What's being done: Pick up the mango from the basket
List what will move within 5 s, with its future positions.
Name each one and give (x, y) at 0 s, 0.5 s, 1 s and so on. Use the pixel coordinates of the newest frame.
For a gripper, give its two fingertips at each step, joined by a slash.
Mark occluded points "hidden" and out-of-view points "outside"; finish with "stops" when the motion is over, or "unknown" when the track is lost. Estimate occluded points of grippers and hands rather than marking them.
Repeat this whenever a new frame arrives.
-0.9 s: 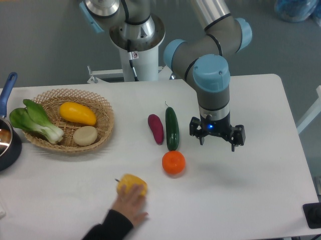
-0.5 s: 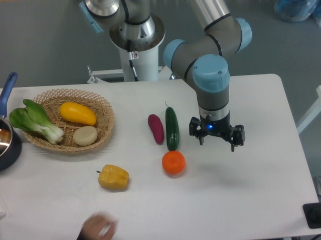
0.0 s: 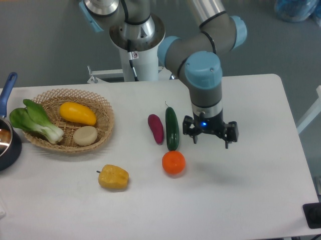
yellow mango: (78, 113) (78, 113) (78, 113) (78, 113) (78, 113) (78, 113) (78, 113) (78, 113) (80, 113) (82, 112) (103, 115)
gripper: (229, 147)/(199, 143) (184, 137)/(155, 136) (122, 139)/(97, 132) (102, 134)/(93, 115) (83, 125)/(83, 105) (71, 116)/(74, 95) (71, 120)/(74, 99) (74, 123)/(76, 102) (77, 121)/(78, 107) (76, 120)/(76, 110) (99, 121)/(94, 112)

